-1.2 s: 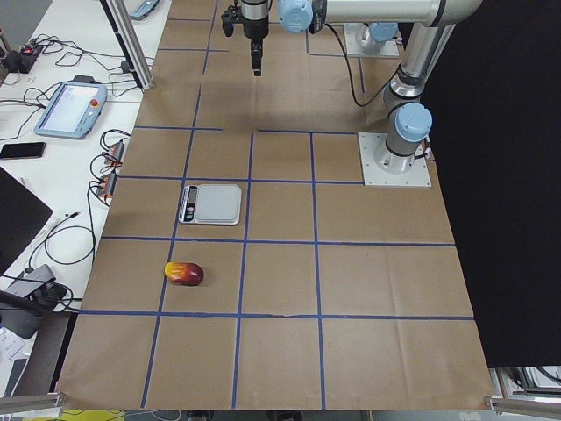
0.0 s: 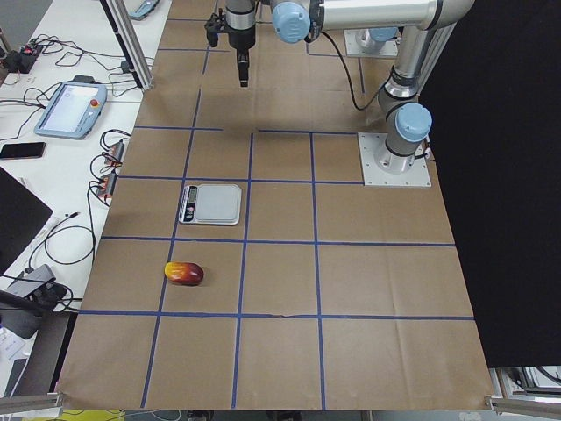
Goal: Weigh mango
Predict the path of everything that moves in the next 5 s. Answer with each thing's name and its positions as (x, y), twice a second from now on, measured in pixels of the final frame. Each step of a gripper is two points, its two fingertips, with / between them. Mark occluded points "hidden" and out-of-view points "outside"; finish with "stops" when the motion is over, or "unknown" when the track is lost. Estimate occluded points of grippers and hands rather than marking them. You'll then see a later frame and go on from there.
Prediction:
red and yellow mango: (184, 274) (184, 274) (184, 274) (184, 274) (184, 274) (184, 274) (184, 274) (182, 270) (196, 240) (211, 209) (212, 206)
black robot gripper: (244, 87)/(245, 82) (202, 172)/(203, 165) (173, 235)/(176, 222) (170, 262)/(174, 245) (173, 283)/(177, 261) (176, 288)/(180, 265) (179, 290)/(182, 268) (176, 286)/(179, 265) (192, 256)/(195, 236) (210, 223)/(212, 204) (212, 219)/(214, 201)

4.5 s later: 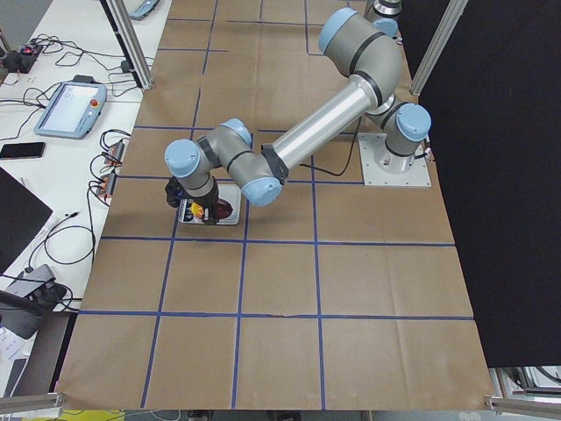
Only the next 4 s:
black robot gripper: (210, 223)/(212, 204) (212, 219)/(214, 201) (214, 215)/(216, 197) (219, 192)/(221, 176) (227, 154)/(228, 141) (235, 115)/(236, 105) (242, 91)/(242, 83) (248, 79)/(248, 73) (252, 72)/(252, 67)

